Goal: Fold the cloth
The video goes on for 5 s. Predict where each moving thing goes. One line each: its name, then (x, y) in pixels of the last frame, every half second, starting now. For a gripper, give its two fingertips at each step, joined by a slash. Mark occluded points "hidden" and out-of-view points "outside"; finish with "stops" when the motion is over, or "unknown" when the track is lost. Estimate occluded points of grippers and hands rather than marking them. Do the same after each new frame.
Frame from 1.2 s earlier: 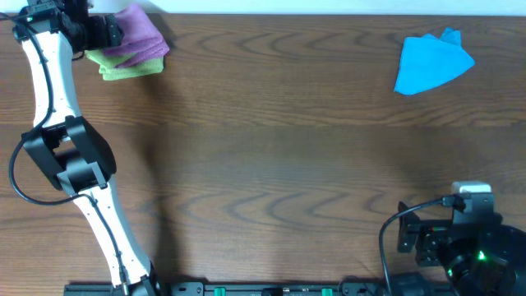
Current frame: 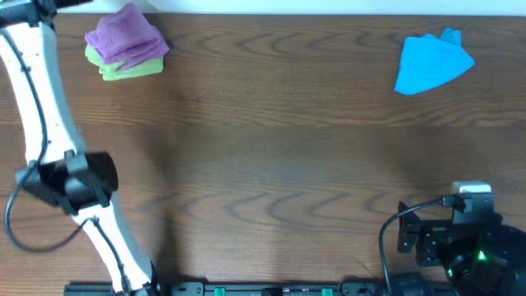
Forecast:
robot's left gripper: outside outside/(193, 3) (208, 2)/(252, 17) (199, 20)/(244, 35) (70, 63)/(139, 67) (33, 143)/(100, 135) (65, 182)/(120, 170) (92, 179)/(138, 169) (100, 179)/(142, 167) (110, 182)/(147, 169) (111, 182)/(148, 168)

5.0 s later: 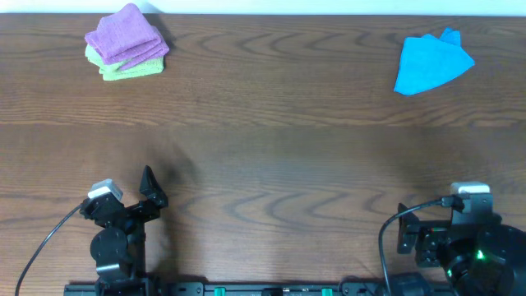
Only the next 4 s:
robot's right gripper: (400, 206)/(457, 205) (400, 206)/(457, 205) (400, 206)/(457, 205) (402, 206)/(459, 202) (405, 194)/(465, 191) (381, 186)/(430, 179) (373, 192)/(418, 184) stops

